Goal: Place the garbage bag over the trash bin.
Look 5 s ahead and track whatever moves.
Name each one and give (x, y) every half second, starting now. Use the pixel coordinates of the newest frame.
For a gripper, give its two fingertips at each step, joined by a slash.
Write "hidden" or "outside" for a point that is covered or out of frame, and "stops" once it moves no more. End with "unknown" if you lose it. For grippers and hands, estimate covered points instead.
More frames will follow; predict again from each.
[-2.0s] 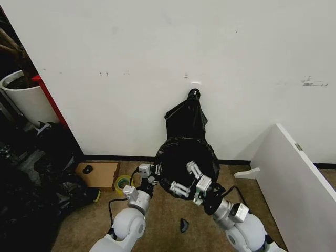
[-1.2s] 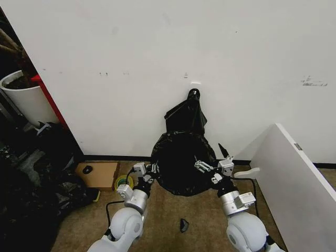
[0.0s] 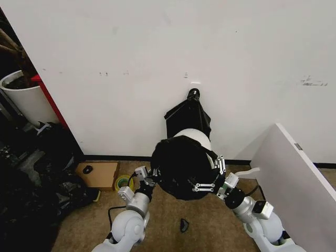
black garbage bag: (184, 167) (183, 169) (181, 172) (178, 181) (182, 187) (182, 186) (183, 184) (180, 178) (178, 173) (174, 168) (171, 167)
white trash bin: (185, 163) (183, 166) (182, 168) (180, 173) (182, 177) (182, 176) (183, 174) (181, 170) (179, 167) (177, 165) (175, 165)
robot's left gripper: (161, 160)/(161, 160) (158, 163)/(158, 163) (157, 165)/(158, 165) (156, 167)/(156, 167) (158, 168)/(158, 168) (158, 166)/(158, 166) (159, 165)/(159, 165) (159, 164)/(159, 164) (155, 160)/(155, 160) (152, 163)/(152, 163) (154, 168)/(154, 168)
robot's right gripper: (202, 149)/(185, 169) (201, 144)/(184, 161) (210, 142)/(192, 162) (207, 147)/(192, 152) (208, 160)/(195, 166) (198, 165)/(194, 168) (197, 163)/(197, 163) (198, 147)/(198, 147) (206, 145)/(205, 145) (224, 141)/(213, 141) (212, 151)/(195, 163)

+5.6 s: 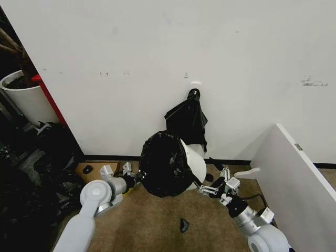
black garbage bag: (166, 164) (166, 164) (168, 165) (170, 166) (170, 167) (170, 169) (170, 169) (174, 168) (176, 167) stops
white trash bin: (173, 165) (173, 165) (174, 165) (175, 166) (175, 167) (175, 169) (176, 169) (178, 169) (179, 167) stops
robot's left gripper: (152, 172)/(152, 171) (151, 171)/(151, 171) (153, 171)/(153, 171) (154, 171)/(154, 171) (154, 172)/(154, 172) (153, 173)/(153, 173) (154, 174)/(154, 174) (155, 173)/(155, 173) (159, 174)/(160, 174) (157, 166)/(157, 166) (156, 166)/(156, 166)
robot's right gripper: (210, 159)/(193, 172) (201, 173)/(194, 181) (197, 179)/(196, 180) (199, 177)/(199, 177) (207, 170)/(207, 170) (202, 179)/(197, 187) (201, 179)/(196, 185) (201, 180)/(201, 181) (210, 174)/(210, 174) (206, 180)/(206, 181) (222, 172)/(213, 175)

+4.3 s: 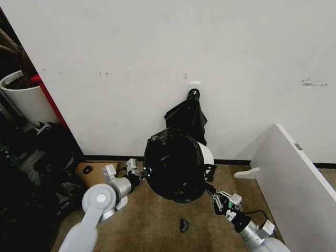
black garbage bag: (175, 165) (176, 161) (176, 168) (176, 175) (171, 184) (167, 192) (173, 191) stops
white trash bin: (178, 165) (178, 162) (177, 169) (176, 175) (172, 186) (168, 194) (173, 194) stops
robot's left gripper: (157, 166)/(157, 166) (156, 166)/(156, 166) (156, 165)/(156, 165) (158, 177)/(158, 177) (151, 198)/(151, 198) (149, 200)/(149, 200) (144, 198)/(151, 192) (133, 191)/(149, 182) (113, 152)/(136, 150) (96, 151)/(120, 146) (98, 148)/(123, 143)
robot's right gripper: (205, 183)/(205, 183) (217, 171)/(211, 174) (217, 178)/(204, 186) (249, 168)/(225, 165) (237, 153)/(209, 158) (233, 156)/(206, 161) (230, 157)/(204, 162) (230, 156)/(204, 161) (237, 153)/(213, 157) (251, 147)/(226, 150) (254, 147)/(228, 149)

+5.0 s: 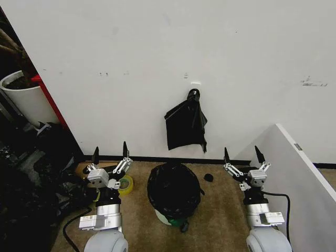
robot's left gripper: (98, 148)/(123, 143) (101, 152)/(127, 148) (109, 165)/(131, 163) (113, 160)/(136, 159) (113, 154)/(137, 154) stops
robot's right gripper: (254, 147)/(228, 149) (254, 146)/(228, 148) (258, 161)/(234, 162) (256, 158)/(231, 159) (257, 151)/(231, 154) stops

